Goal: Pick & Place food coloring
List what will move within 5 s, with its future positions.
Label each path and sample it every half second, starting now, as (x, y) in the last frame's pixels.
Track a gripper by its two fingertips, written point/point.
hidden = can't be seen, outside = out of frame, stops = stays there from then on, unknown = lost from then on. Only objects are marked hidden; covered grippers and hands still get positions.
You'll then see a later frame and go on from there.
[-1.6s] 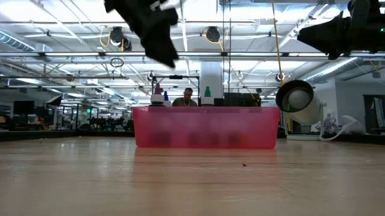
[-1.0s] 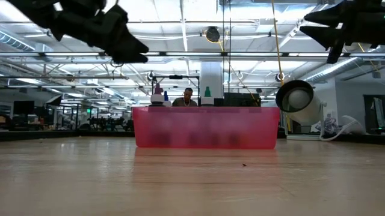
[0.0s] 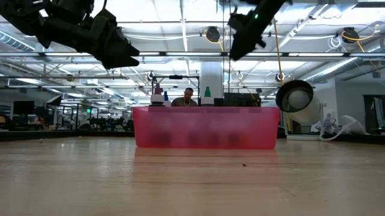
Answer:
black-capped food coloring bottle: hidden hidden hidden hidden hidden hidden hidden hidden (241, 78) (243, 94) (243, 111)
robot's left gripper: (141, 64)/(141, 55) (141, 64)/(141, 55) (146, 28)/(146, 17) (131, 56)/(134, 46) (110, 73)/(112, 63) (109, 78)/(110, 68) stops
robot's right gripper: (231, 59)/(236, 60) (241, 102)/(250, 103) (238, 113)/(248, 113) (237, 113)/(248, 113) (242, 117)/(252, 117) (239, 127)/(249, 127) (239, 127)/(246, 126) (236, 106)/(239, 106) (237, 75)/(239, 76) (238, 103)/(240, 102) (240, 119)/(241, 118)

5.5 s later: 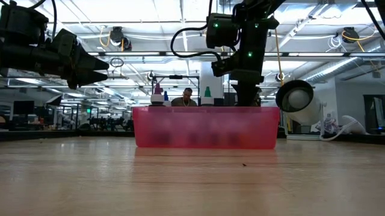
robot's right gripper: (239, 120)/(241, 118) (239, 120)/(241, 119) (239, 124)/(241, 123) (240, 127)/(244, 125) (259, 80)/(266, 89) (285, 82)/(297, 86) (288, 54)/(285, 73) (298, 72)/(288, 86) stops

